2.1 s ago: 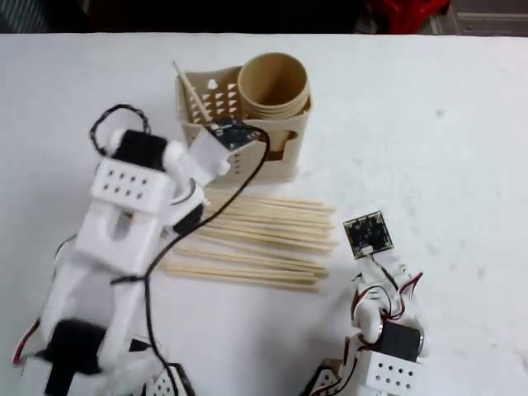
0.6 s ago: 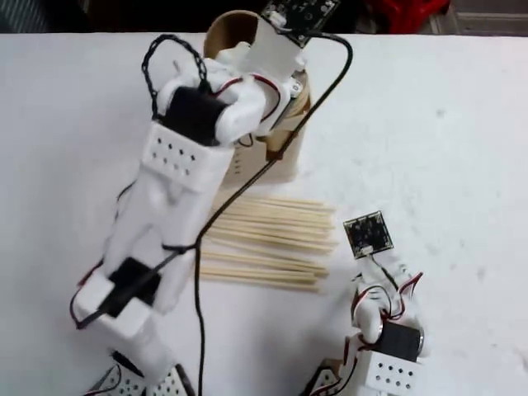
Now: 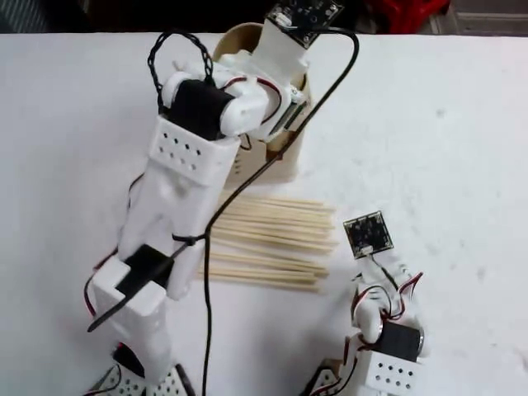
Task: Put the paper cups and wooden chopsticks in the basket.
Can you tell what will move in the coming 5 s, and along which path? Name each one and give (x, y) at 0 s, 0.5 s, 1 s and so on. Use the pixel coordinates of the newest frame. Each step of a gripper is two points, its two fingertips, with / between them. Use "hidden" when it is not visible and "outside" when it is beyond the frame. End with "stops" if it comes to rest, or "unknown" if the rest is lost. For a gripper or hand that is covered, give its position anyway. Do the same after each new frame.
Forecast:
brown paper cup: (247, 59) (256, 70) (265, 80) (271, 86) stops
left gripper: (243, 80)/(252, 85) (251, 90)/(259, 95) (259, 100)/(267, 105) (260, 104)/(272, 111) (231, 97)/(252, 107) (111, 99)/(135, 104) (25, 161)/(47, 161) (60, 232)/(75, 232) (87, 260)/(97, 260) stops
right gripper: (370, 279)/(377, 276) (370, 279)/(377, 276) (370, 279)/(377, 276) (370, 279)/(377, 276) (370, 279)/(377, 276) (370, 279)/(377, 276) (370, 279)/(377, 276) (372, 278)/(380, 275) (361, 273)/(370, 270) (271, 283)/(277, 270) (239, 282)/(243, 267)

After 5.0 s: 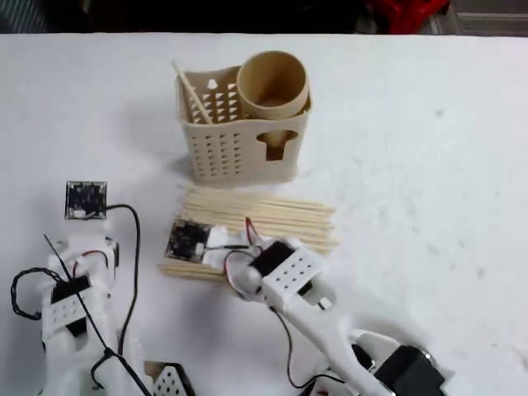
wooden chopstick: (243, 280) (245, 275) (247, 270) (250, 263) (226, 155) (201, 64) (200, 52) (208, 61) (202, 89) (196, 105) (196, 105)
wooden chopstick: (238, 271) (241, 268) (245, 265) stops
right gripper: (239, 282)/(243, 267) (241, 277)/(243, 266) (242, 272)/(244, 264) (244, 265)/(246, 260) (224, 162)/(229, 157) (185, 45)/(193, 42) (181, 25)/(189, 23) (202, 55)/(216, 48) (229, 110)/(248, 99) (235, 212)/(247, 198) (228, 268)/(233, 253)

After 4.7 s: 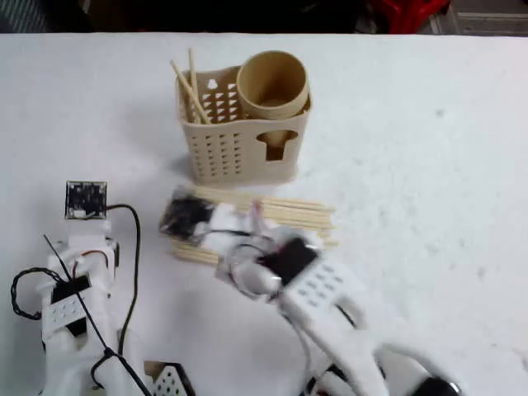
wooden chopstick: (248, 262) (248, 263) (247, 264) (244, 265) (248, 257) (253, 241) (247, 207) (222, 144) (185, 70) (186, 54) (193, 60)
wooden chopstick: (248, 266) (247, 267) (247, 270) (247, 272) (247, 274) (248, 277) stops
right gripper: (231, 262)/(238, 246) (226, 270)/(230, 256) (227, 269)/(231, 256) (227, 267)/(230, 260) (232, 258)/(234, 253) (235, 239)/(238, 234) (228, 201)/(232, 195) (201, 128)/(209, 122) (147, 31)/(165, 29) (155, 18)/(166, 14) (165, 22)/(175, 18)

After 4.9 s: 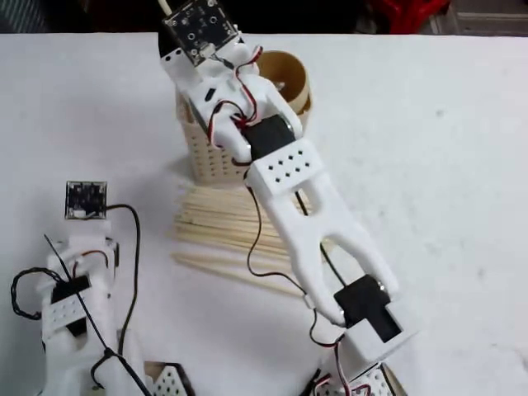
wooden chopstick: (192, 56) (197, 88) (202, 108) (202, 108) (202, 108) (202, 108) (202, 108) (202, 108) hidden hidden (202, 108)
wooden chopstick: (249, 263) (249, 263) (249, 263) (249, 263) (249, 263) (250, 263) (241, 227) (205, 98) (184, 67) (186, 67) (196, 97)
right gripper: (164, 20)/(172, 16) (173, 38)/(190, 30) (230, 158)/(245, 146) (221, 241)/(228, 227) (230, 267)/(234, 254) (231, 265)/(233, 257) (224, 227)/(227, 222) (193, 96)/(201, 90) (157, 47)/(167, 41) (166, 45)/(180, 38) (198, 96)/(216, 87)

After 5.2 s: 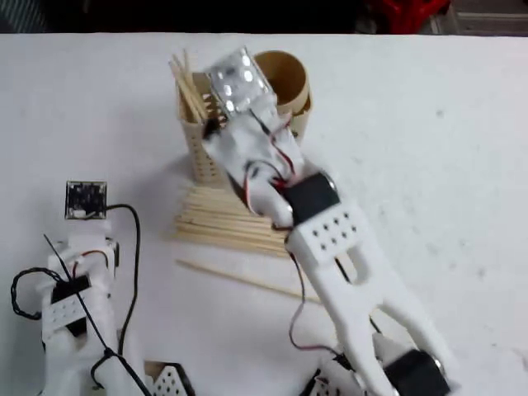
wooden chopstick: (249, 281) (249, 281) (249, 284) (249, 285) (249, 284) (254, 251) (242, 146) (204, 56) (192, 69) (197, 104) (199, 111)
right gripper: (210, 120)/(229, 110) (238, 213)/(250, 201) (236, 272)/(243, 258) (233, 285)/(238, 273) (232, 283)/(235, 275) (234, 243)/(238, 237) (223, 128)/(230, 124) (189, 31)/(198, 28) (171, 22)/(185, 17) (184, 79)/(204, 68) (207, 183)/(219, 169)

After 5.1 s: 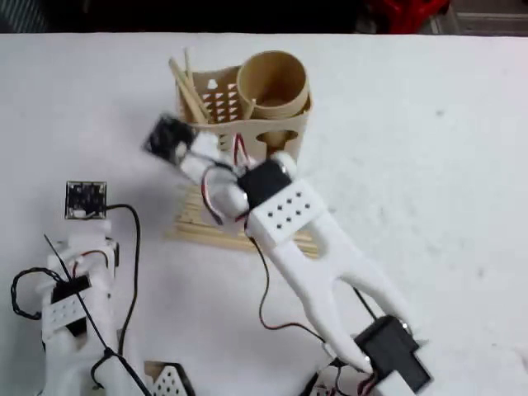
wooden chopstick: (243, 246) (243, 246) (245, 242) (248, 237) (251, 214) (231, 141) (194, 57) (184, 41) (197, 74) (198, 107) (198, 113)
right gripper: (211, 197)/(222, 183) (232, 246)/(238, 231) (235, 243)/(239, 234) (240, 238)/(242, 232) (238, 211)/(242, 205) (213, 131)/(220, 125) (178, 42)/(186, 37) (166, 13)/(175, 10) (189, 65)/(205, 56) (222, 114)/(243, 104) (229, 195)/(242, 181)

